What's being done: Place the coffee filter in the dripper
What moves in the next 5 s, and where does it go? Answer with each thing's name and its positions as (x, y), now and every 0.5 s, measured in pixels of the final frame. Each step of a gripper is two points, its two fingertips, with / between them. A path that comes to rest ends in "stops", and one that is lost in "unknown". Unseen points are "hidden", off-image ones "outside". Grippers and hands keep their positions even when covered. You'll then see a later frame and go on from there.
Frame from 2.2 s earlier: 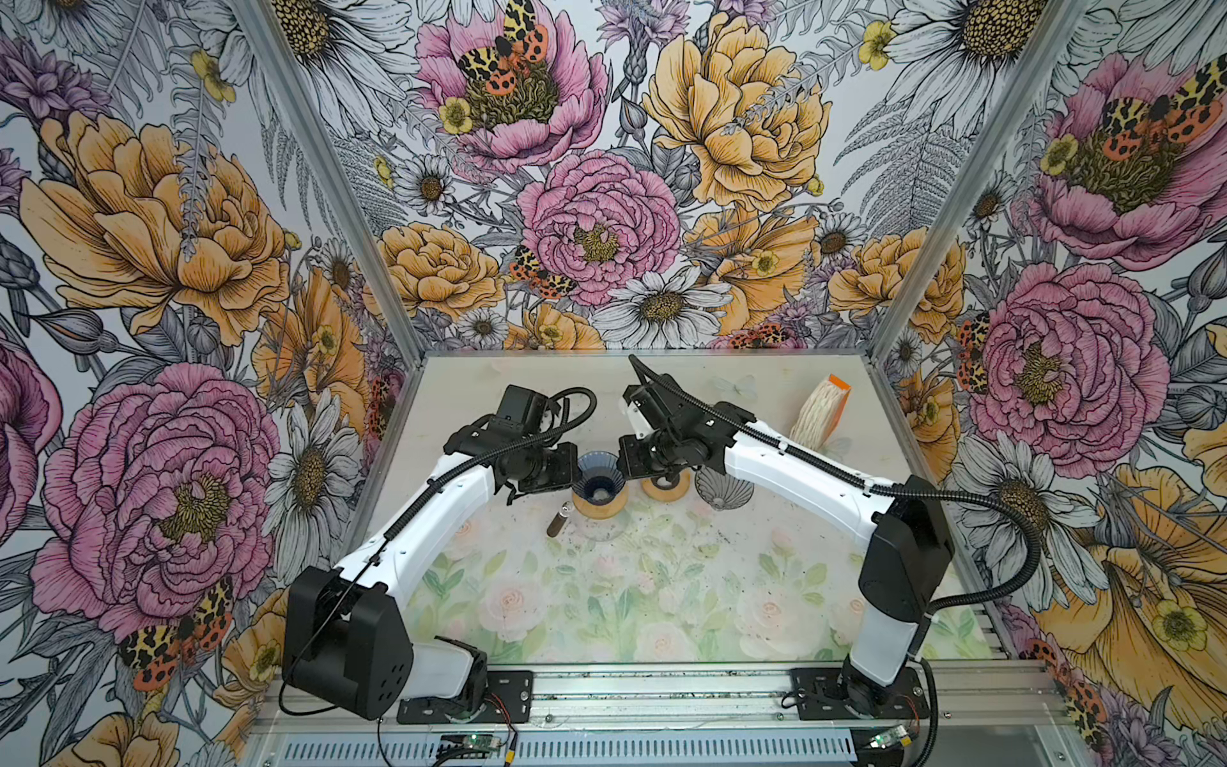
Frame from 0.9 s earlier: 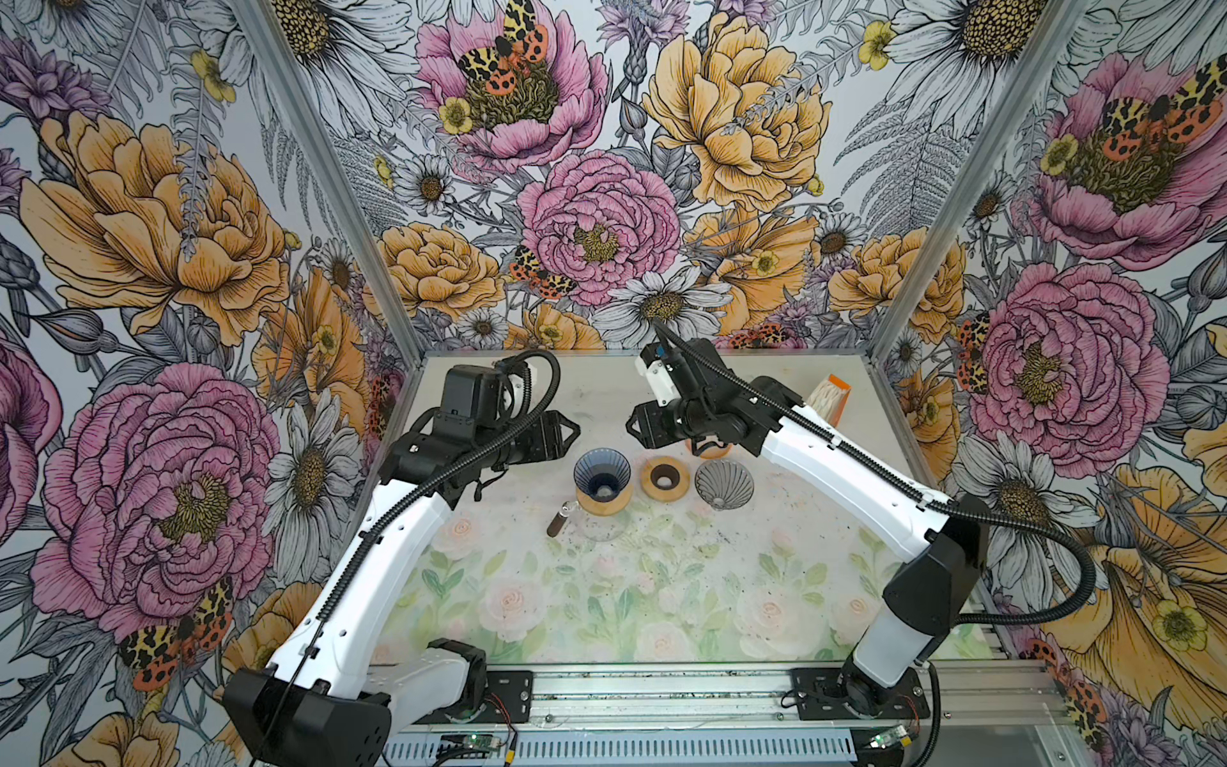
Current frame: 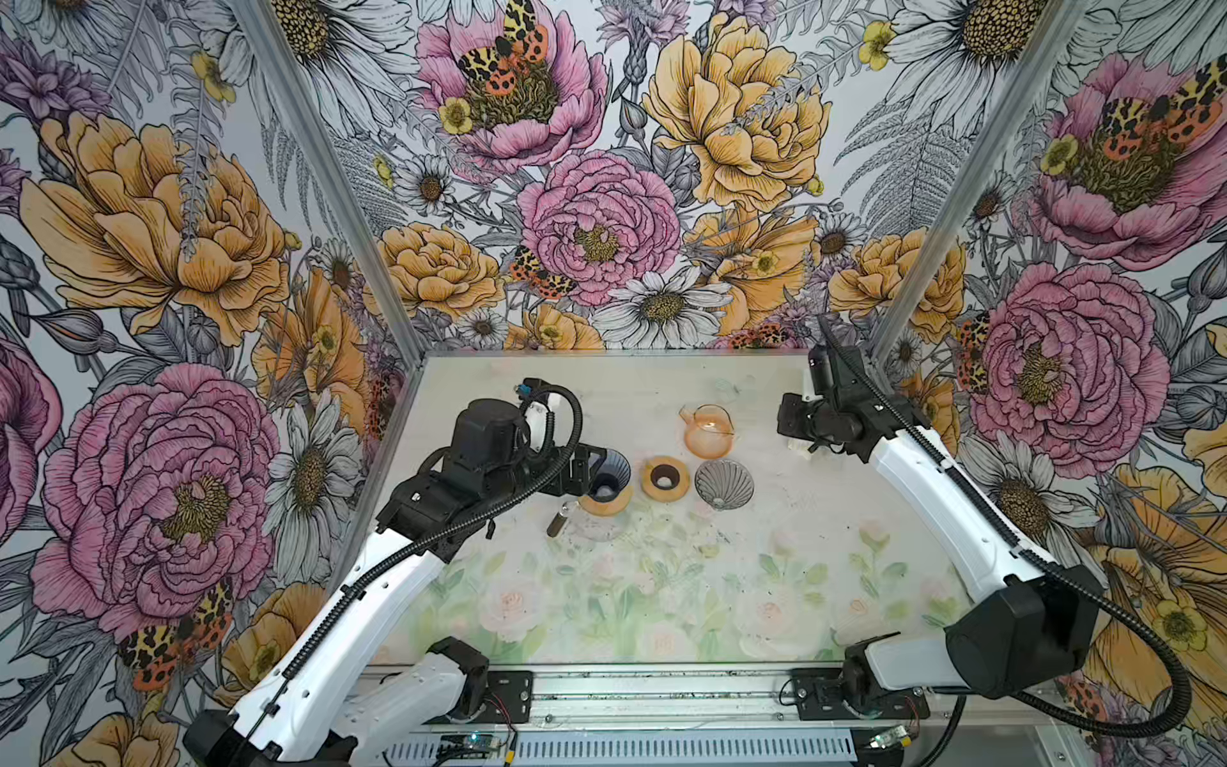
robot's right gripper: (779, 416)/(795, 419) (806, 431)/(817, 435) (808, 425)/(818, 428) (815, 425)/(822, 427) (820, 427)/(821, 427) (826, 434)/(827, 434) (817, 439)/(819, 439) (819, 430)/(831, 433) (821, 442)/(829, 444) (823, 439)/(824, 439) (831, 425)/(832, 425)

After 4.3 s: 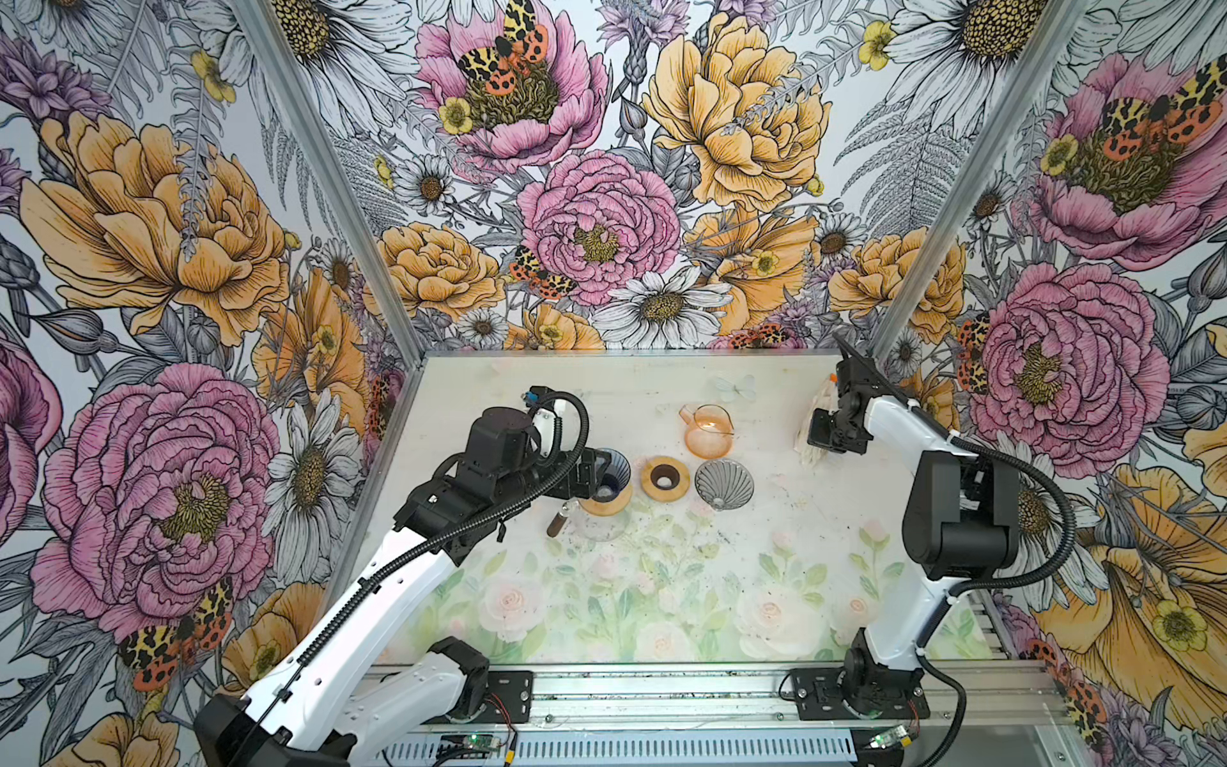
white paper coffee filter: (819, 420) (819, 420) (819, 420) (819, 420) (820, 420) (823, 419) (828, 416) (799, 403) (729, 406) (670, 429) (637, 449)
robot's right gripper: (822, 443)/(823, 443) (827, 431)/(828, 431) (832, 436)/(833, 436) (826, 442)/(833, 444) (828, 435)/(829, 436) (840, 418)/(840, 418) (845, 415)/(846, 415) (810, 414)/(811, 414) (728, 409)/(729, 408) (684, 433)/(684, 433) (646, 457)/(647, 457)

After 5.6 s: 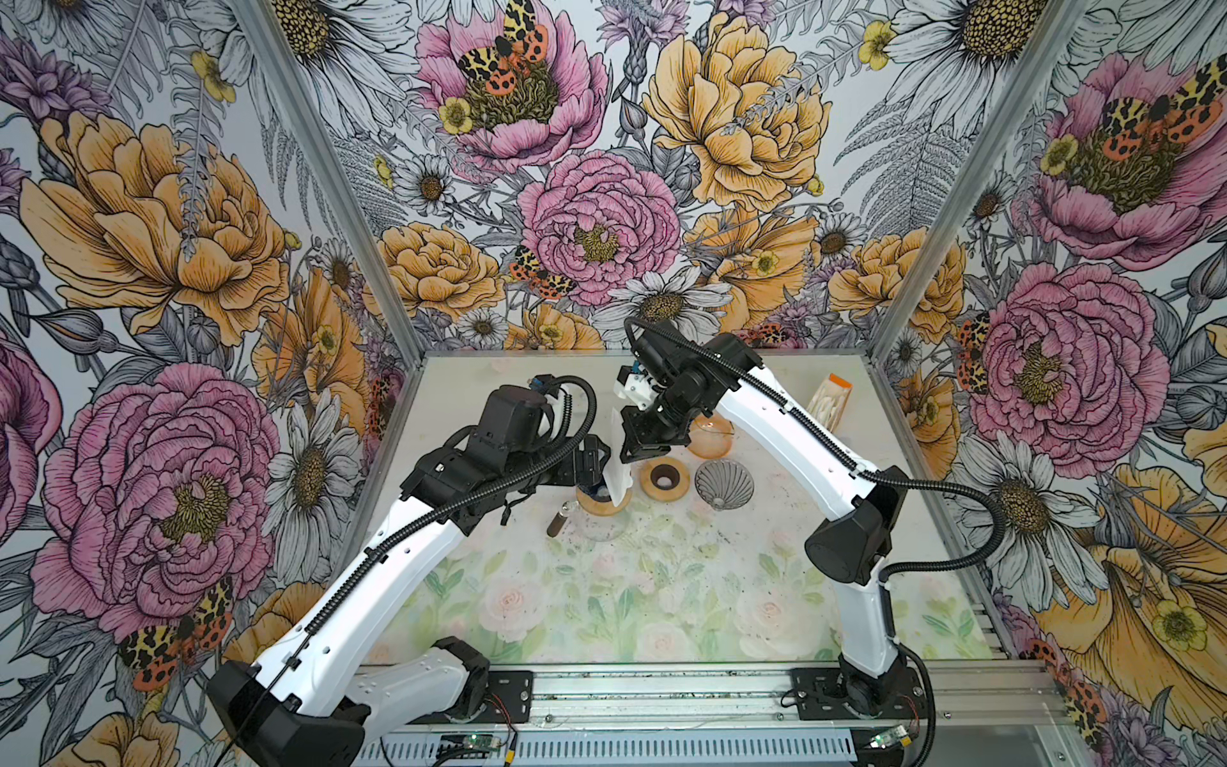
white paper coffee filter: (615, 472) (610, 473) (608, 473) (608, 471) (607, 469) (605, 467) (603, 463) (600, 464) (600, 465) (597, 468) (591, 471)
robot's left gripper: (560, 452)/(609, 453) (569, 445)/(611, 441) (574, 446)/(611, 441) (575, 454)/(609, 449) (572, 457)/(605, 453) (559, 463)/(592, 458) (555, 467)/(588, 463) (550, 472)/(584, 468) (553, 475)/(587, 471) (551, 475)/(585, 471) (544, 471)/(577, 467)
robot's right gripper: (624, 460)/(625, 460) (618, 466)/(619, 466) (614, 463)/(617, 463) (609, 460)/(618, 460) (609, 457)/(622, 458) (613, 454)/(628, 453) (617, 458)/(635, 456) (618, 465)/(636, 462) (616, 476)/(633, 473) (610, 482)/(626, 480) (597, 483)/(616, 481)

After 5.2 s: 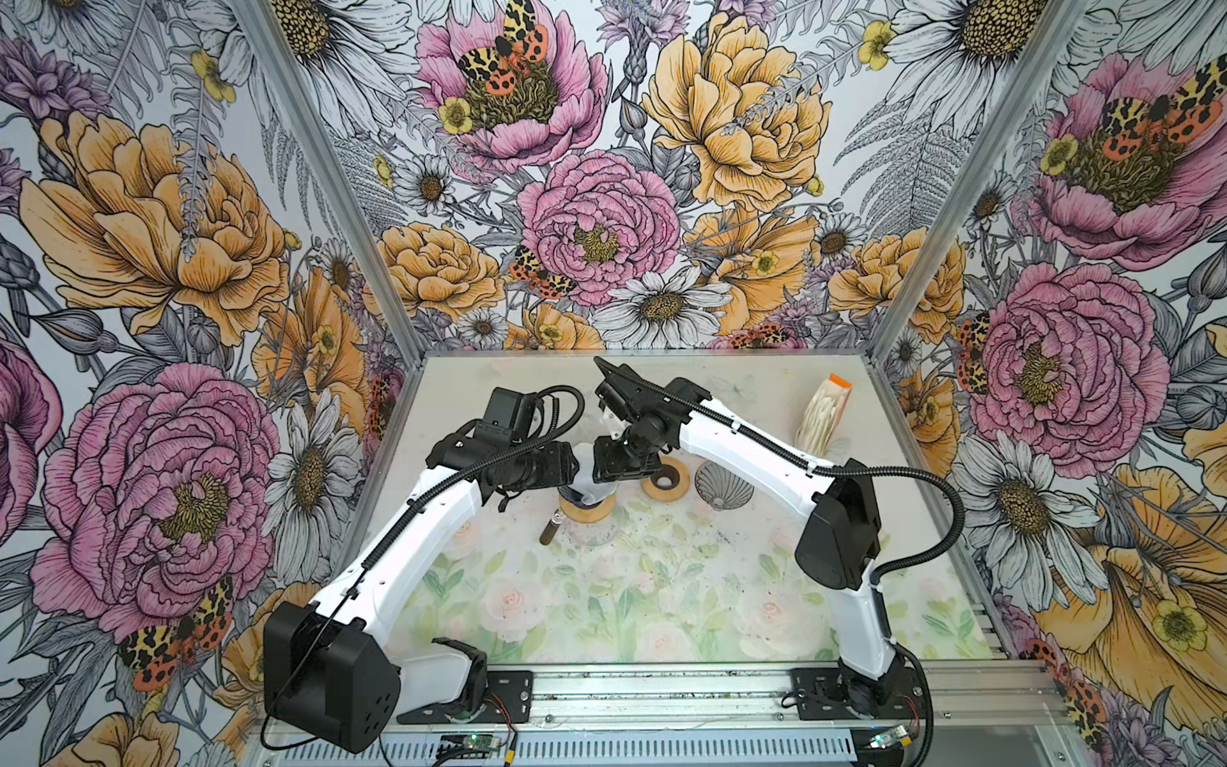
robot's left gripper: (546, 472)/(577, 467) (545, 480)/(574, 476) (536, 485)/(566, 480) (539, 481)/(570, 476) (550, 489)/(583, 483) (550, 501)/(581, 494) (540, 498)/(569, 491) stops

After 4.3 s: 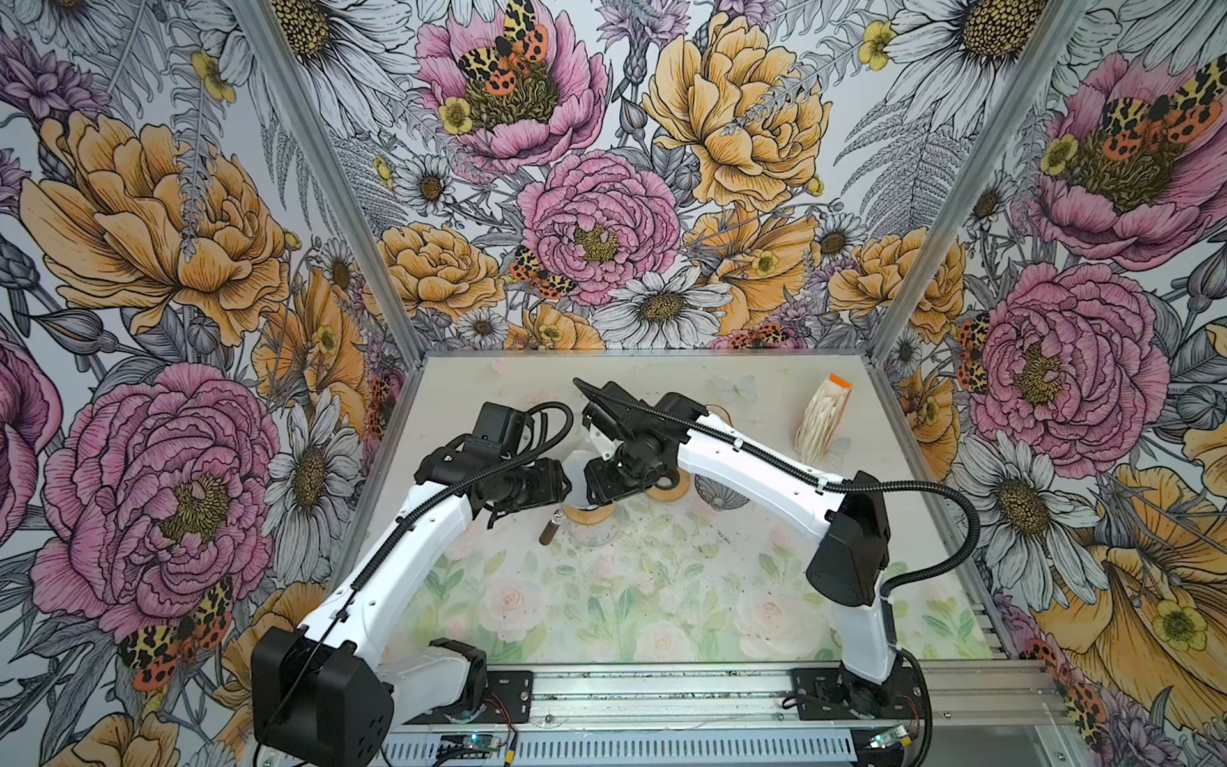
robot's left gripper: (540, 494)/(570, 487) (540, 495)/(569, 489) (541, 495)/(570, 489) (540, 487)/(570, 480) (538, 470)/(570, 463) (523, 448)/(572, 444) (527, 461)/(577, 461) stops
robot's right gripper: (591, 498)/(614, 490) (602, 484)/(625, 478) (602, 487)/(625, 481) (596, 481)/(620, 475) (599, 463)/(624, 456) (670, 425)/(694, 422) (673, 443)/(695, 439) (666, 454)/(686, 448) (664, 462)/(684, 456) stops

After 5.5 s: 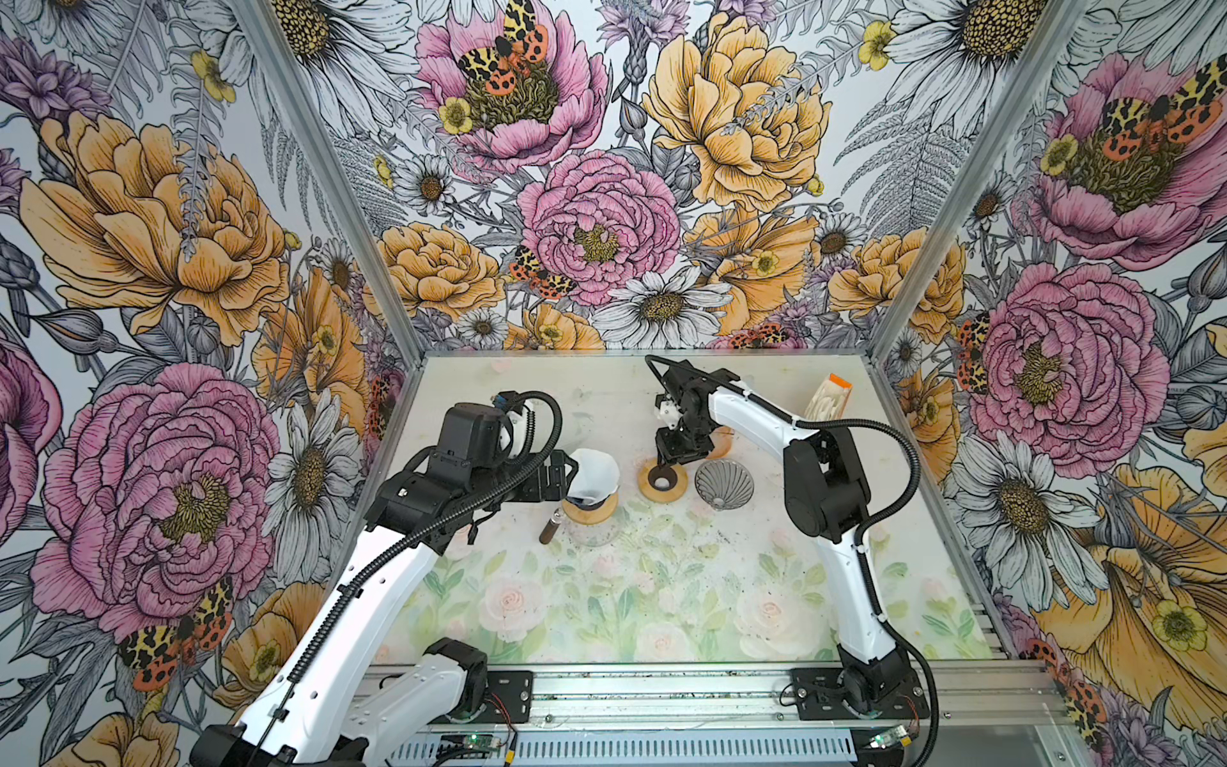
wooden ring with dark centre: (661, 479) (660, 481) (658, 477) (658, 479) (658, 481) (658, 481) (655, 479) (650, 471) (656, 445) (686, 411) (715, 407)
robot's left gripper: (526, 468)/(576, 468) (526, 468)/(577, 468) (527, 469)/(578, 468) (529, 468)/(580, 468) (529, 467)/(580, 468) (529, 467)/(579, 468) (529, 467)/(580, 468) (528, 463)/(580, 464) (532, 443)/(585, 446) (557, 423)/(609, 430) (567, 423)/(619, 430)
robot's right gripper: (660, 466)/(678, 463) (661, 470)/(679, 466) (662, 470)/(678, 466) (667, 464)/(678, 461) (666, 465)/(684, 460) (663, 474)/(680, 467) (666, 475)/(678, 470) (663, 469)/(674, 465) (664, 436)/(676, 433) (707, 404)/(719, 403) (729, 408)/(742, 408)

